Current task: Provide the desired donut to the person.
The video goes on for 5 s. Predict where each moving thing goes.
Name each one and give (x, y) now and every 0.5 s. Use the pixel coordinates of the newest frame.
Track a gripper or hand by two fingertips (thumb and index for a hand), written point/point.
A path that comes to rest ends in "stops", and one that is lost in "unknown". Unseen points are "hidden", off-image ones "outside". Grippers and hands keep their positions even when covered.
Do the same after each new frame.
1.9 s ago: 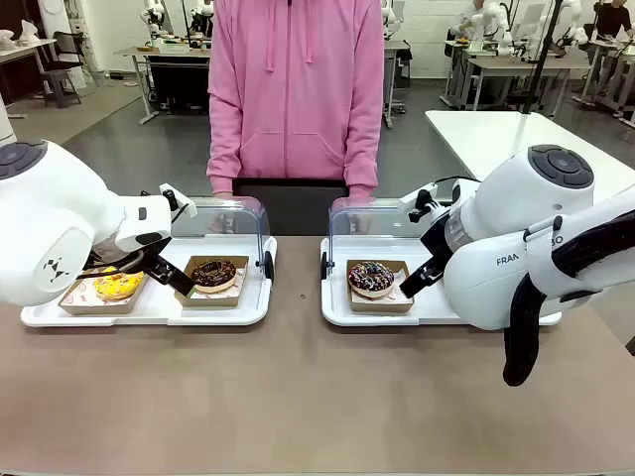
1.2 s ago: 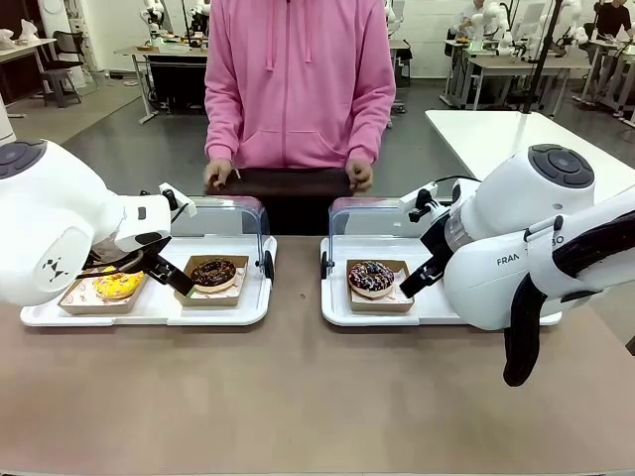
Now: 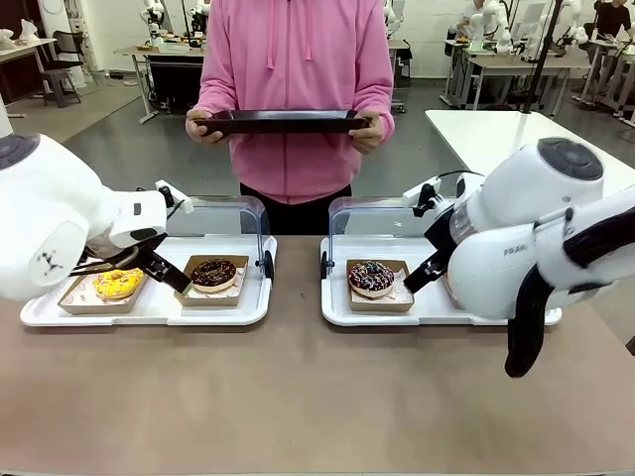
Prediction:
dark serving tray: (283, 121) (284, 123) (283, 123) (282, 124) (281, 124) (281, 124) (282, 124) (283, 125) (276, 123) (290, 122) (299, 122)
hand on the left: (211, 115)/(206, 132) (214, 123)/(209, 138) (214, 124)/(209, 139) (214, 125)/(208, 140) (213, 126)/(207, 141) (214, 127)/(207, 142) (214, 127)/(208, 143) (215, 128)/(209, 144) (210, 126)/(203, 139) (223, 122)/(217, 134) (232, 120)/(227, 132)
hand on the right: (355, 116)/(349, 133) (356, 118)/(350, 135) (355, 119)/(349, 136) (355, 120)/(349, 137) (354, 120)/(348, 137) (354, 121)/(348, 138) (355, 123)/(349, 139) (356, 124)/(350, 141) (405, 148)/(425, 160) (448, 179)/(479, 191) (457, 186)/(488, 197)
robot's left gripper: (186, 290)/(154, 269) (104, 257)/(82, 235) (13, 241)/(0, 216) (1, 221)/outside (1, 216)/outside (3, 214)/outside (1, 213)/outside stops
robot's right gripper: (441, 264)/(409, 287) (520, 222)/(506, 251) (568, 218)/(561, 249) (562, 211)/(556, 241) (561, 208)/(556, 240) (560, 210)/(555, 242) (570, 204)/(562, 237) stops

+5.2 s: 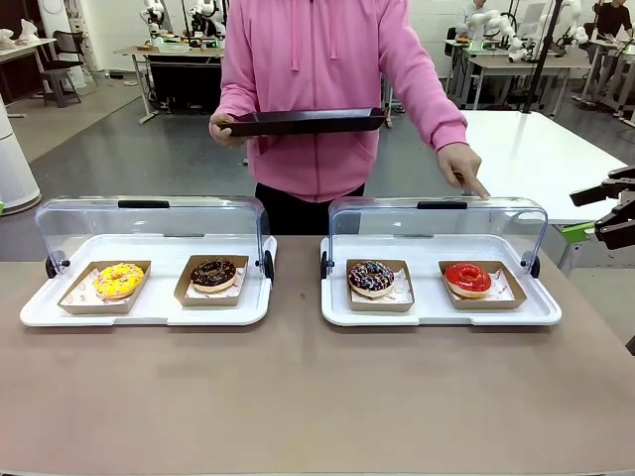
dark serving tray: (302, 122) (292, 121) (281, 122) (282, 122) (281, 122) (281, 122) (280, 122) (280, 122) stops
red glazed donut in paper box: (481, 285) (481, 285) (481, 285) (481, 285) (481, 285) (481, 285) (481, 285) (481, 285) (482, 282) (484, 281) (495, 246)
hand on the left: (235, 120)/(230, 132) (224, 119)/(219, 131) (212, 119)/(206, 132) (212, 120)/(207, 133) (212, 119)/(207, 132) (211, 119)/(206, 132) (211, 119)/(206, 132) (210, 119)/(205, 132) (210, 119)/(205, 132) (210, 120)/(205, 133) (209, 123)/(200, 136)
hand on the right: (457, 186)/(488, 197) (455, 185)/(488, 197) (456, 186)/(488, 197) (456, 186)/(488, 197) (456, 186)/(488, 198) (456, 186)/(488, 198) (456, 186)/(489, 198) (456, 186)/(489, 198) (456, 187)/(489, 198) (456, 187)/(488, 198) (365, 132)/(357, 148)
robot's right gripper: (572, 203)/(564, 235) (566, 206)/(560, 240) (532, 243)/(544, 272) (534, 270)/(553, 299) (521, 273)/(538, 301) (506, 280)/(523, 307) (508, 290)/(517, 305) (510, 299)/(516, 310) (512, 304)/(513, 304) (523, 293)/(523, 294) (553, 263)/(553, 263)

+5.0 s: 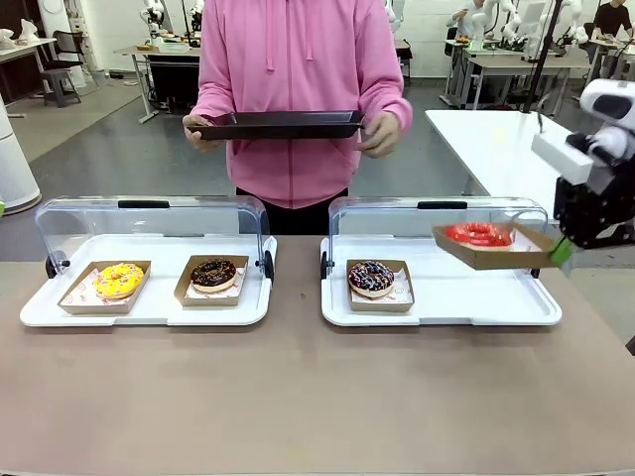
dark serving tray: (276, 125) (276, 126) (280, 128) (287, 160) (292, 182) stops
red glazed donut in paper box: (495, 246) (491, 210) (493, 213) (493, 213) (493, 213) (493, 213) (472, 198) (382, 145) (337, 164) (340, 177) (341, 177)
hand on the left: (209, 123)/(200, 136) (208, 122)/(199, 135) (208, 118)/(201, 130) (199, 140)/(196, 160) (195, 159)/(199, 182) (192, 163)/(197, 185) stops
hand on the right: (365, 132)/(357, 148) (352, 114)/(349, 142) (358, 121)/(358, 144) (385, 150)/(383, 169) (394, 171)/(392, 186) stops
robot's right gripper: (553, 263)/(553, 263) (544, 228)/(545, 229) (550, 232)/(550, 232) (550, 231)/(550, 232) (550, 231)/(550, 232) (550, 231)/(550, 232) (536, 218)/(537, 219) (410, 148)/(410, 149) (360, 173)/(360, 174) (365, 163)/(366, 188) (366, 164)/(368, 188)

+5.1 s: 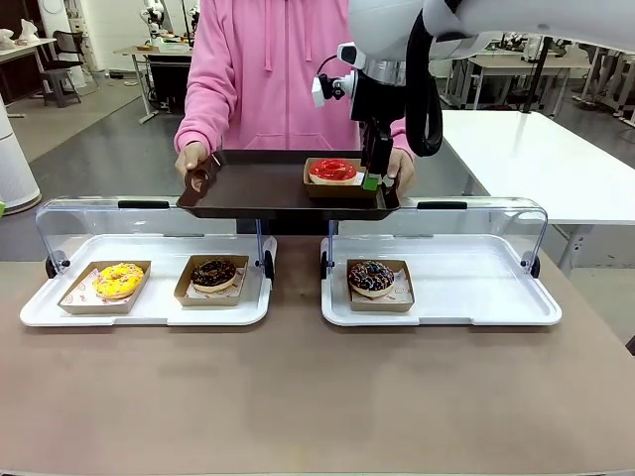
dark serving tray: (291, 184) (290, 178) (287, 169) (285, 161) (287, 159) (287, 159) (287, 158) (287, 157) stops
red glazed donut in paper box: (341, 177) (338, 171) (333, 164) (328, 157) (327, 154) (328, 154) (328, 154) (329, 152) stops
hand on the left: (192, 165)/(196, 185) (194, 157)/(198, 179) (200, 154)/(199, 174) (206, 153)/(200, 169) (214, 160)/(200, 167) (215, 162)/(201, 167) (215, 161)/(201, 166) (215, 159)/(201, 165) (216, 159)/(202, 165) (216, 157)/(203, 162) (220, 152)/(208, 157)
hand on the right: (392, 176)/(390, 188) (391, 168)/(389, 183) (379, 160)/(381, 178) (365, 151)/(370, 173) (360, 150)/(370, 174) (360, 151)/(371, 174) (360, 151)/(370, 173) (360, 149)/(371, 172) (362, 148)/(372, 172) (362, 148)/(371, 171) (365, 154)/(373, 175)
robot's right gripper: (367, 167)/(368, 188) (368, 164)/(370, 187) (367, 160)/(368, 182) (366, 161)/(368, 183) (421, 133)/(423, 156) (536, 166)/(527, 196) (550, 192)/(542, 218) (555, 178)/(545, 203) (552, 175)/(539, 199) (559, 173)/(545, 197) (558, 173)/(545, 197)

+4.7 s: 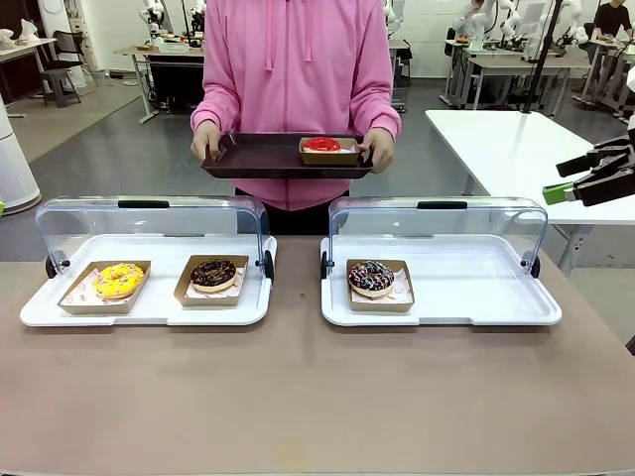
dark serving tray: (288, 156) (292, 152) (299, 151) (308, 152) (291, 149) (287, 150) (283, 152) stops
red glazed donut in paper box: (329, 151) (334, 148) (341, 148) (348, 149) (334, 146) (330, 147) (326, 148) stops
hand on the left: (216, 157)/(203, 160) (222, 148)/(211, 155) (233, 144)/(221, 154) (237, 143)/(227, 152) (219, 139)/(209, 148) (215, 141)/(205, 151) (211, 144)/(200, 155) stops
hand on the right: (361, 147)/(371, 171) (368, 159)/(374, 178) (364, 174)/(368, 201) (365, 175)/(368, 201) (364, 175)/(368, 201) (361, 166)/(365, 189) (359, 157)/(363, 178) (356, 149)/(360, 166) (353, 156)/(358, 169) (355, 156)/(359, 170) (359, 167)/(367, 182)
robot's right gripper: (558, 173)/(545, 197) (558, 173)/(545, 197) (558, 173)/(545, 197) (558, 173)/(545, 197) (558, 173)/(545, 197) (482, 182)/(473, 215) (414, 252)/(416, 286) (404, 261)/(404, 294) (403, 268)/(404, 301) (400, 275)/(404, 309) (397, 291)/(399, 301)

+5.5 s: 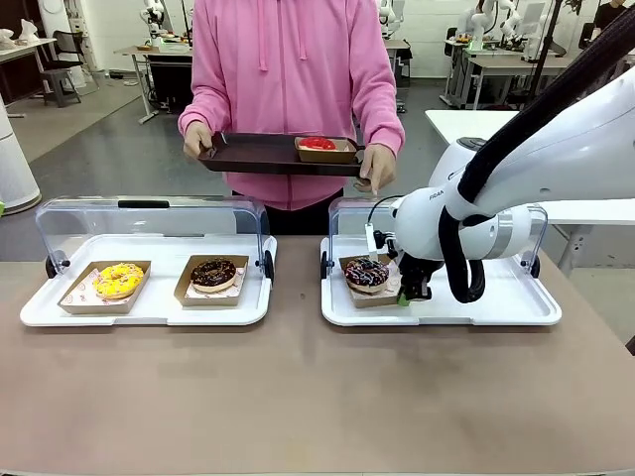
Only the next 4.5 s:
dark serving tray: (283, 154) (280, 153) (278, 153) (279, 153) (279, 154) (274, 156) (279, 156) (288, 167) (292, 179) (294, 183)
red glazed donut in paper box: (325, 150) (323, 150) (321, 150) (323, 150) (322, 150) (318, 152) (321, 150) (338, 156) (345, 167) (346, 172)
pink and white sprinkled chocolate donut in paper box: (374, 280) (382, 275) (391, 270) (410, 234) (436, 210) (448, 200) stops
hand on the left: (209, 146)/(198, 157) (207, 144)/(197, 155) (205, 143)/(195, 154) (207, 144)/(196, 154) (206, 145)/(195, 155) (202, 147)/(190, 157) (204, 144)/(193, 158) (197, 152)/(199, 171) (195, 163)/(200, 182) (195, 168)/(200, 186)
hand on the right: (362, 178)/(375, 194) (364, 176)/(377, 196) (366, 175)/(379, 197) (367, 175)/(379, 197) (369, 180)/(379, 198) (357, 166)/(360, 182) (353, 150)/(361, 166) (383, 153)/(383, 171) (392, 167)/(390, 183) (393, 173)/(391, 188)
robot's right gripper: (400, 298)/(401, 304) (398, 300)/(398, 301) (420, 292)/(421, 293) (444, 264)/(445, 265) (488, 232)/(488, 233) stops

